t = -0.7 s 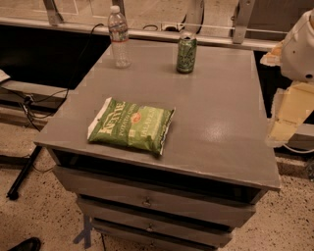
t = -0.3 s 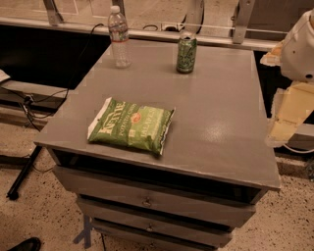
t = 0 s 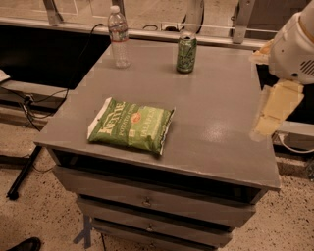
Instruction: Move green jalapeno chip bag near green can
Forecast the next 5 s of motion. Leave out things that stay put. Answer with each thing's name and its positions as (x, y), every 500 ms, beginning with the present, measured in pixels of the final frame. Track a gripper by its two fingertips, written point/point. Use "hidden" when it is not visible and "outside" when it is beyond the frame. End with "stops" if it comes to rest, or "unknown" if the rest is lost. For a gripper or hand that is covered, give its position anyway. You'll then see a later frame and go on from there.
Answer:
green jalapeno chip bag: (132, 126) (132, 126) (132, 126) (132, 126) (129, 121) (136, 113) (164, 105) (183, 95) (203, 85) (216, 76) (218, 67)
robot gripper: (256, 137)/(251, 58) (209, 132)/(213, 66) (171, 134)/(182, 77) (155, 137)/(168, 89) (148, 130)/(157, 103) (154, 117)/(158, 107) (181, 97)/(184, 93) (199, 89)/(201, 84) (217, 80)/(219, 76) (229, 72)/(231, 68) (231, 64)/(232, 60)

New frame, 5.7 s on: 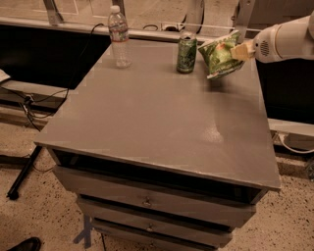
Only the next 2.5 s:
green jalapeno chip bag: (221, 55) (214, 57) (210, 63) stops
robot gripper: (232, 53)/(234, 50) (223, 53)/(224, 50) (214, 56)/(216, 52) (206, 65)/(213, 49) (219, 68)/(226, 47) (235, 68)/(240, 46)

